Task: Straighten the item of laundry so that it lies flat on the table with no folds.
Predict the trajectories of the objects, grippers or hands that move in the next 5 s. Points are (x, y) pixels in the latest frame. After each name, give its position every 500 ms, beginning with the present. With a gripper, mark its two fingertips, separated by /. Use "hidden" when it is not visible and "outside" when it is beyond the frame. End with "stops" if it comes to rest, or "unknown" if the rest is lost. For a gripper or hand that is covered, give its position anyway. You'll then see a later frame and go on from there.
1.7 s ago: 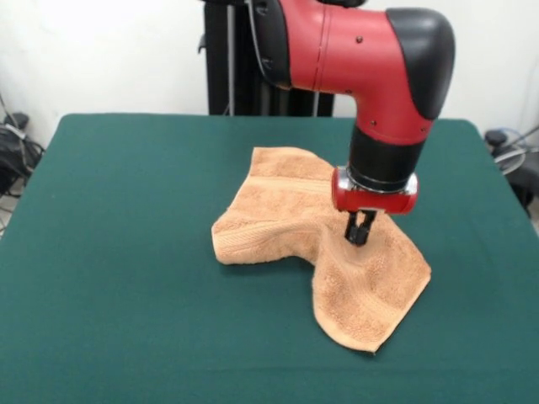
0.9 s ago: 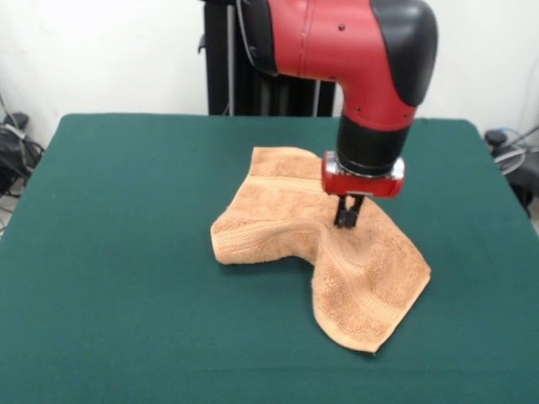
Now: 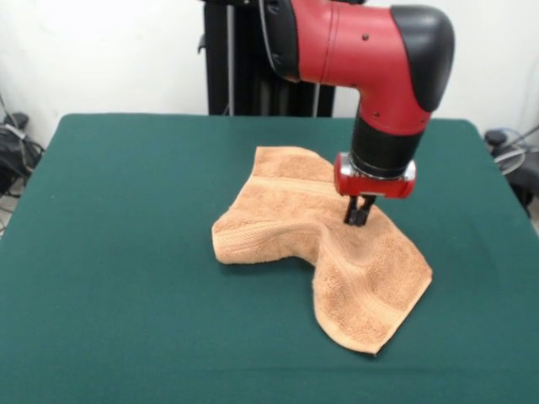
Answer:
orange towel: (326, 239) (326, 239) (326, 239) (338, 237) (349, 235) (351, 233) (351, 232) (363, 227) (375, 224) (354, 225) (333, 226)
gripper: (358, 226)/(358, 226) (358, 227)/(358, 227) (358, 227)/(358, 227) (365, 226)/(365, 226) (387, 219)/(387, 219) (385, 215)/(385, 215) (379, 211)/(379, 211) (396, 205)/(396, 205) (419, 203)/(419, 203) (394, 206)/(394, 206) (355, 204)/(355, 204)

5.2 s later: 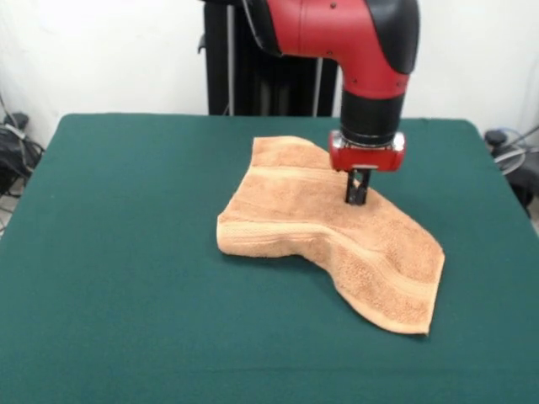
orange towel: (330, 226) (353, 223) (368, 218) (369, 216) (367, 210) (369, 202) (370, 196) stops
gripper: (359, 205)/(359, 205) (387, 202)/(387, 202) (405, 195)/(405, 195) (404, 192)/(404, 192) (402, 185)/(402, 185) (400, 175)/(400, 175) (400, 168)/(400, 168) (398, 165)/(398, 165) (400, 146)/(400, 146) (396, 137)/(396, 137) (377, 146)/(377, 146)

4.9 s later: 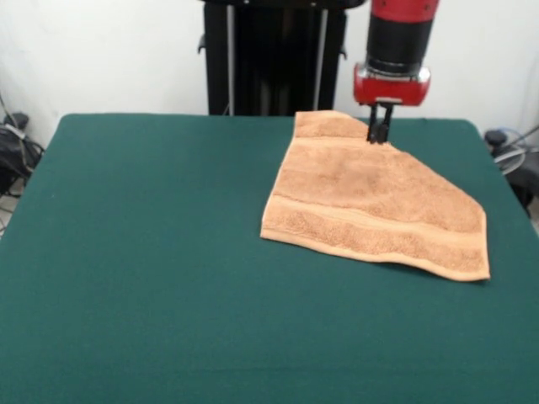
gripper: (380, 143)/(380, 143) (375, 164)/(375, 164) (366, 189)/(366, 189) (345, 202)/(345, 202) (332, 206)/(332, 206) (330, 210)/(330, 210) (330, 210)/(330, 210) (327, 211)/(327, 211) stops

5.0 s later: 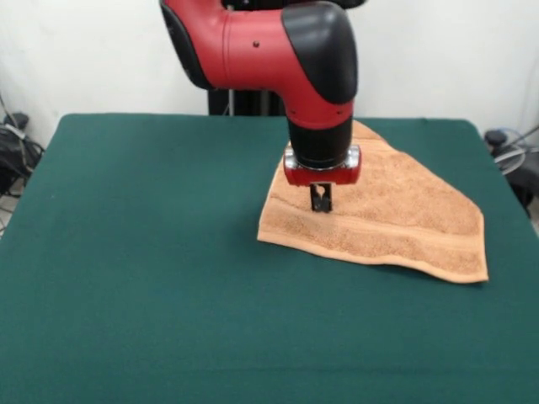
orange towel: (368, 197) (360, 198) stops
gripper: (325, 211)/(325, 211) (302, 211)/(302, 211) (268, 218)/(268, 218) (264, 221)/(264, 221) (268, 214)/(268, 214) (292, 218)/(292, 218) (300, 233)/(300, 233) (298, 228)/(298, 228) (300, 204)/(300, 204) (316, 196)/(316, 196) (339, 196)/(339, 196)

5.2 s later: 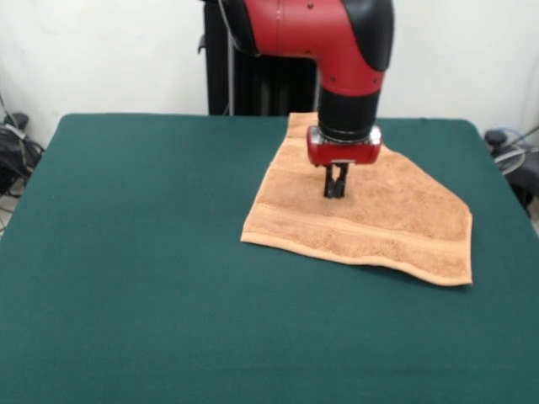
orange towel: (356, 199) (354, 199) (354, 199) (354, 199) (354, 199) (353, 200) (350, 201) (337, 203) (319, 205) (311, 207) (310, 207)
gripper: (337, 197)/(337, 197) (333, 198)/(333, 198) (316, 199)/(316, 199) (302, 208)/(302, 208) (304, 220)/(304, 220) (321, 223)/(321, 223) (315, 225)/(315, 225) (300, 225)/(300, 225) (275, 225)/(275, 225) (266, 225)/(266, 225) (266, 226)/(266, 226)

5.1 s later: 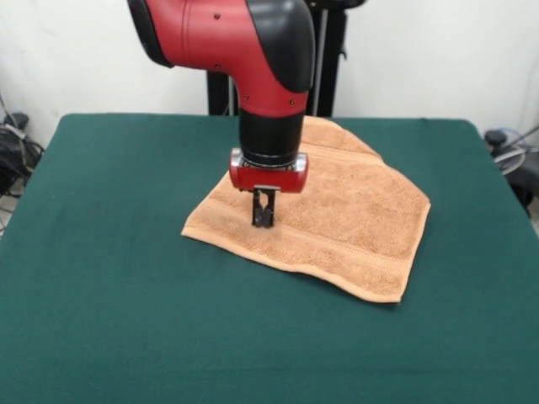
orange towel: (310, 207) (300, 209) (280, 214) (268, 217) (265, 218) (264, 218) (261, 220) (255, 221) stops
gripper: (265, 226)/(265, 226) (255, 227)/(255, 227) (223, 234)/(223, 234) (213, 236)/(213, 236) (212, 237)/(212, 237) (212, 237)/(212, 237) (206, 238)/(206, 238) (200, 240)/(200, 240) (200, 240)/(200, 240) (200, 240)/(200, 240) (191, 243)/(191, 243)

